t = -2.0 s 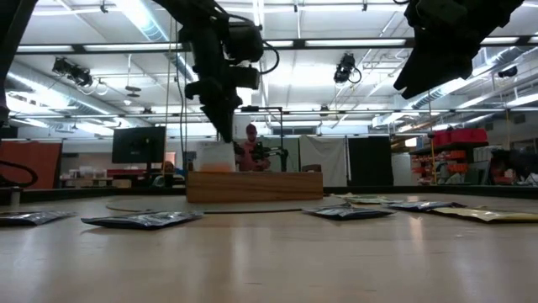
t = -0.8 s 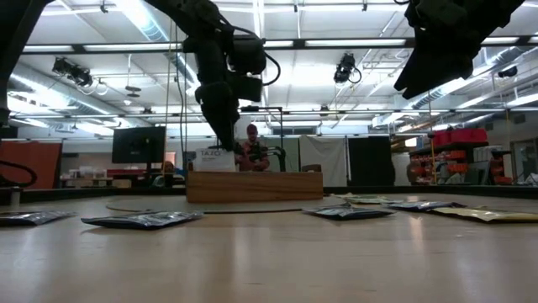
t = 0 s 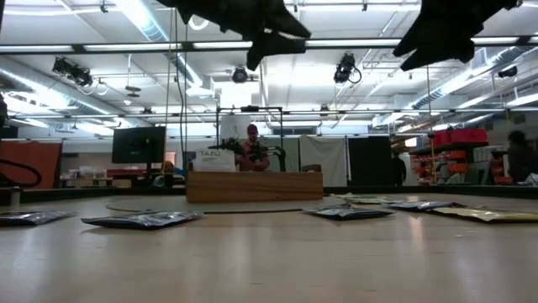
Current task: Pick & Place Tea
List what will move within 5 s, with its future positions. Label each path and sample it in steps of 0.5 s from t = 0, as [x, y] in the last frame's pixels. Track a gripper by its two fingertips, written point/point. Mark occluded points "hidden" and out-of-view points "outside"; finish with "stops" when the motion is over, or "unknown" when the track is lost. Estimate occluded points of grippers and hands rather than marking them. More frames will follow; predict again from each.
dark blue tea packet: [424, 206] [424, 206] [424, 206] [424, 206] [424, 206] [424, 206] [424, 206] [424, 206] [422, 206] [420, 204] [413, 199]
robot's left gripper: [303, 49]/[308, 35] [293, 41]/[297, 25] [210, 57]/[212, 43] [176, 56]/[178, 44] [165, 53]/[166, 41] [164, 41]/[165, 29] stops
robot's right gripper: [394, 54]/[401, 68] [411, 31]/[412, 52] [420, 34]/[418, 54] [410, 40]/[412, 56] [438, 67]/[436, 87] [414, 116]/[412, 125] [412, 164]/[405, 169] [422, 194]/[412, 195] [422, 205]/[415, 204] [412, 203]/[412, 203] [390, 165]/[390, 165]

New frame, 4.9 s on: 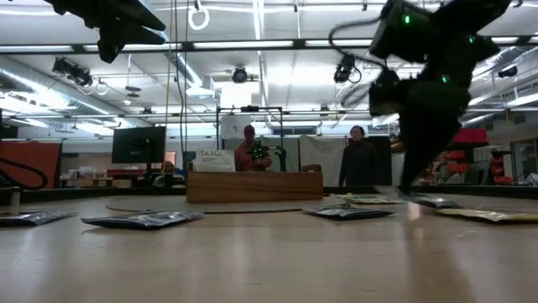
dark blue tea packet: [418, 199] [393, 201] [373, 203] [373, 203] [381, 202] [387, 207] [388, 208] [375, 206] [392, 193] [337, 133] [307, 130]
dark blue tea packet: [348, 213] [348, 213] [348, 213] [348, 213] [349, 213] [350, 213] [351, 213] [346, 211] [337, 212] stops
robot's left gripper: [164, 42]/[165, 29] [162, 45]/[163, 33] [162, 45]/[163, 34] [161, 47]/[162, 35] [158, 52]/[160, 41] [156, 57]/[158, 46] stops
robot's right gripper: [401, 183]/[401, 184] [394, 154]/[394, 154] [380, 134]/[380, 134] [363, 181]/[360, 181] [376, 202]/[368, 207] [367, 164]/[360, 172] [368, 199]/[358, 200] [369, 227]/[363, 225] [367, 189]/[367, 189] [314, 115]/[314, 115] [293, 116]/[293, 116]

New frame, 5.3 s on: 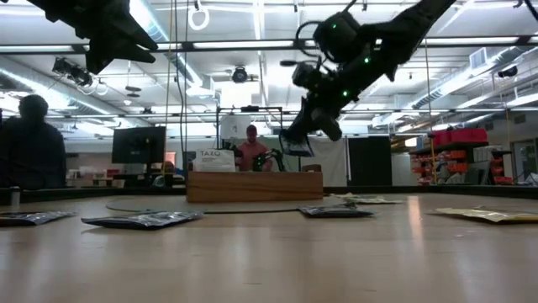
dark blue tea packet: [296, 143] [291, 164] [290, 166] [288, 172] [288, 178] stops
robot's right gripper: [286, 135]/[286, 135] [282, 152]/[282, 152] [280, 152]/[280, 152] [281, 154]/[280, 151] [282, 155]/[282, 148] [280, 132]/[279, 128] [316, 112]/[310, 120] [340, 143]/[335, 150] [351, 172]/[346, 175] [344, 197]/[341, 195] [343, 219]/[339, 214]

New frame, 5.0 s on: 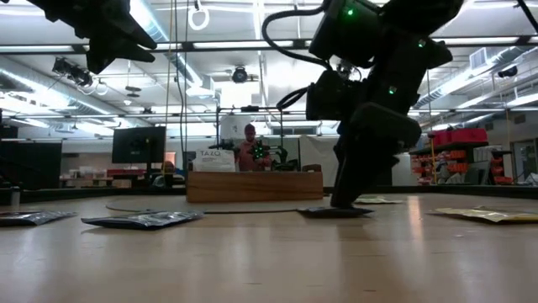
dark blue tea packet: [335, 212] [334, 210] [357, 206] [339, 178] [320, 155] [302, 137] [292, 139] [291, 155] [289, 170] [288, 178] [288, 178]
robot's right gripper: [343, 219]/[339, 214] [345, 219]/[344, 218] [352, 195]/[351, 195] [343, 147]/[343, 147] [331, 127]/[331, 127] [306, 114]/[306, 114] [296, 117]/[296, 117] [295, 137]/[295, 137] [293, 150]/[293, 150] [297, 152]/[297, 151] [289, 129]/[288, 126]

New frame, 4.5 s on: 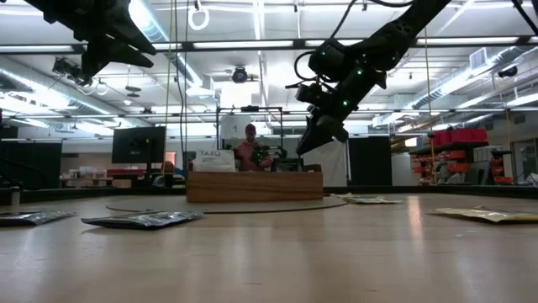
dark blue tea packet: [144, 220] [144, 220] [144, 220] [145, 220] [149, 219] [154, 218] [167, 218] [219, 220] [270, 222] [290, 222] [290, 222]
robot's left gripper: [152, 65]/[156, 54] [152, 65]/[156, 54] [158, 79]/[159, 68] [170, 134]/[165, 124] [154, 196]/[139, 190] [168, 198]/[150, 195] [162, 219]/[145, 219] [217, 217]/[207, 215] [303, 171]/[304, 164] [311, 82]/[318, 60] [223, 58]/[222, 33]
robot's right gripper: [297, 152]/[297, 151] [289, 129]/[288, 126] [311, 92]/[306, 102] [330, 74]/[325, 89] [358, 77]/[354, 93] [368, 81]/[362, 97] [366, 83]/[362, 98] [363, 82]/[360, 98] [352, 70]/[350, 88] [372, 62]/[369, 92] [330, 134]/[340, 157]

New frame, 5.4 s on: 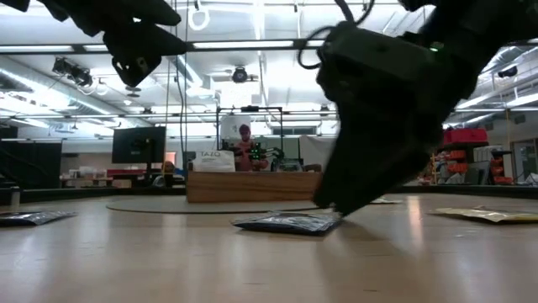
dark blue tea packet: [290, 222] [290, 222] [308, 224] [325, 220] [335, 194] [351, 183] [364, 210] [366, 210] [366, 206] [359, 193] [357, 181]
robot's left gripper: [186, 51]/[179, 25] [174, 45]/[166, 17] [171, 47]/[163, 20] [169, 52]/[161, 25] [169, 53]/[161, 26] [183, 13]/outside [170, 19]/outside [163, 39]/[161, 21] [162, 41]/[161, 23] stops
robot's right gripper: [317, 201]/[337, 212] [327, 224]/[347, 229] [338, 247]/[339, 247] [343, 201]/[344, 201] [344, 144]/[344, 144] [321, 100]/[321, 100] [359, 145]/[356, 149] [360, 192]/[348, 190] [359, 222]/[348, 216] [356, 218]/[355, 218] [326, 145]/[326, 145]

